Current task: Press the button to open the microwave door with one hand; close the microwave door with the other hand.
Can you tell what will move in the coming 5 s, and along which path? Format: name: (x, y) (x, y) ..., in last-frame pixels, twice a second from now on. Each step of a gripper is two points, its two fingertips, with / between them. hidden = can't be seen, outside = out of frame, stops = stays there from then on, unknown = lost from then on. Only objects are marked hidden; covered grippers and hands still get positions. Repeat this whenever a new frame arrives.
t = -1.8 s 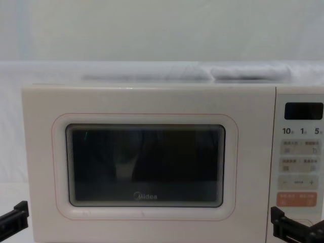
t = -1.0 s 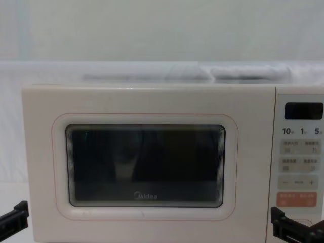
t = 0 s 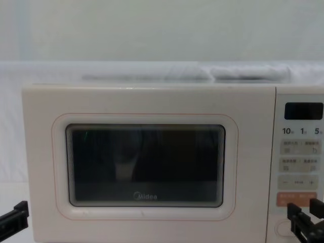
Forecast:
cream microwave door with window: (149, 165) (149, 165) (149, 165) (149, 165) (149, 165) (149, 165) (149, 165) (149, 165) (149, 166) (138, 173) (75, 173)
right gripper: (291, 210)/(313, 206) (296, 209)/(308, 207) (298, 213)/(304, 212) (294, 223)/(300, 222) (291, 232)/(296, 231) (290, 230)/(296, 229) (290, 228)/(296, 227) (288, 228)/(294, 227) (285, 225)/(291, 224) (282, 225)/(289, 224) (285, 226)/(291, 225)

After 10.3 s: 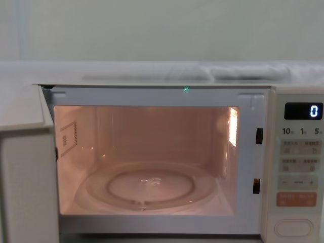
cream microwave door with window: (26, 170) (26, 170) (26, 170) (115, 175) (149, 175) (152, 171) (151, 168) (149, 166) (147, 165) stops
left gripper: outside outside outside (66, 113)/(60, 110) (125, 111)/(119, 109) (163, 110)/(157, 108) (192, 109)/(186, 107) (190, 106)/(183, 105) (187, 104)/(181, 102) (196, 102)/(190, 101) (183, 118)/(177, 116)

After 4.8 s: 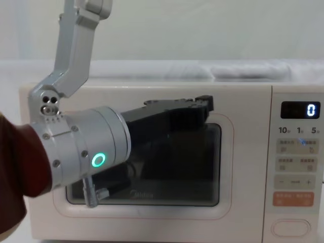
left gripper: (211, 103)/(205, 101) (141, 140)/(135, 138) (64, 179)/(58, 176) (12, 202)/(5, 201) outside outside outside outside outside (7, 220)/(0, 214) (8, 220)/(0, 214)

